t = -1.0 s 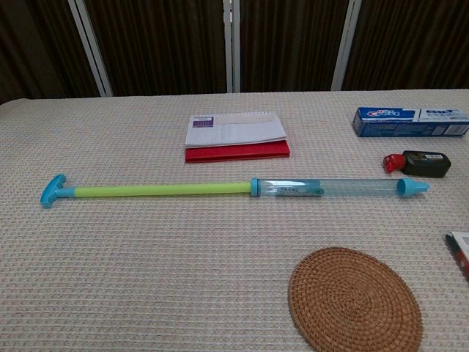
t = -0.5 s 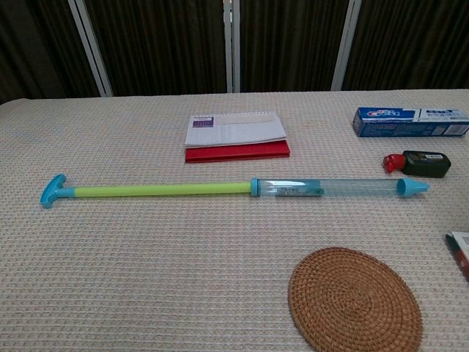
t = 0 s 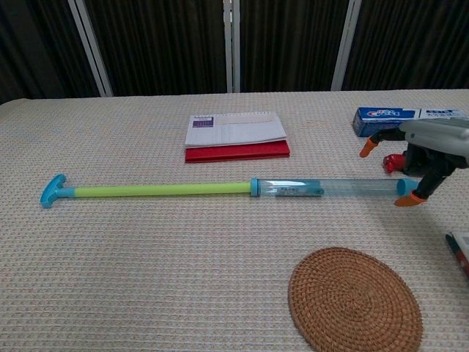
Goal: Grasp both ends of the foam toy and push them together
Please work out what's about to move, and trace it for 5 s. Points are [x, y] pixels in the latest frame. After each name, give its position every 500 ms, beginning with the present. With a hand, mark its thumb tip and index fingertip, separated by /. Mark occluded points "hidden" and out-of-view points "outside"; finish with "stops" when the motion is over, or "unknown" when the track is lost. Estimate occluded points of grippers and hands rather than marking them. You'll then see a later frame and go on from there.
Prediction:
green and blue syringe-style water toy: [234, 188] [234, 188] [234, 188] [234, 187] [236, 182] [242, 182] [244, 179] [248, 179] [249, 178] [251, 175] [241, 169]
left robot hand: outside outside outside outside outside [53, 180]/[74, 148] [62, 183]/[75, 164] [72, 193]/[83, 175] [81, 191]/[89, 179] [88, 182]/[95, 170] [125, 171]/[129, 158]
right robot hand: [396, 203]/[362, 155] [368, 202]/[349, 175] [365, 202]/[354, 181] [363, 201]/[358, 185] [364, 197]/[360, 184] [369, 194]/[365, 180] [371, 191]/[366, 178] [374, 190]/[370, 177] [375, 188]/[371, 176] [372, 186]/[367, 173] [342, 183]/[338, 169]

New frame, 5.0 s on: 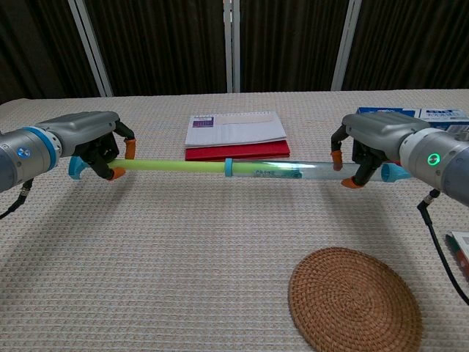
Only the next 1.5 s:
green and blue syringe-style water toy: [241, 169] [243, 169] [246, 168] [256, 172]
left robot hand: [125, 171]/[129, 158] [155, 172]/[160, 159] [175, 173]/[180, 160] [169, 181]/[187, 138]
right robot hand: [342, 183]/[338, 169] [324, 183]/[320, 165] [311, 182]/[308, 164] [325, 183]/[305, 147]

